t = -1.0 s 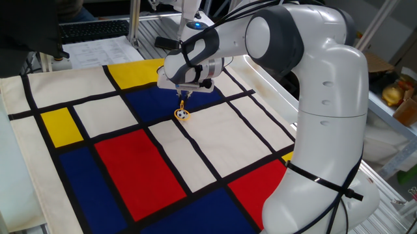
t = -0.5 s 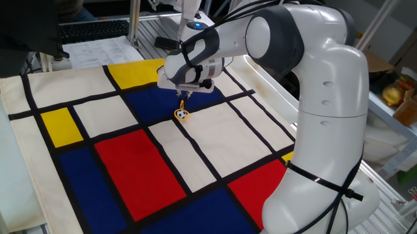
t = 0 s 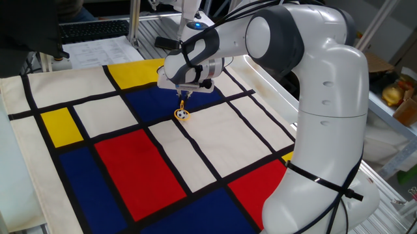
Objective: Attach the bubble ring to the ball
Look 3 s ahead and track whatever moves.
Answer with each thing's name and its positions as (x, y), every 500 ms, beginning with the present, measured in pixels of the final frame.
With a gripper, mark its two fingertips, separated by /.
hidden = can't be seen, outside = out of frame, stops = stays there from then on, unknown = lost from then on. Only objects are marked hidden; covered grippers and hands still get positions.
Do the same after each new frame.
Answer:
robot gripper: (180, 104)/(184, 105) (180, 104)/(184, 105) (174, 104)/(190, 106) (171, 104)/(194, 106) (170, 104)/(195, 106) (171, 103)/(196, 104) (172, 101)/(197, 101)

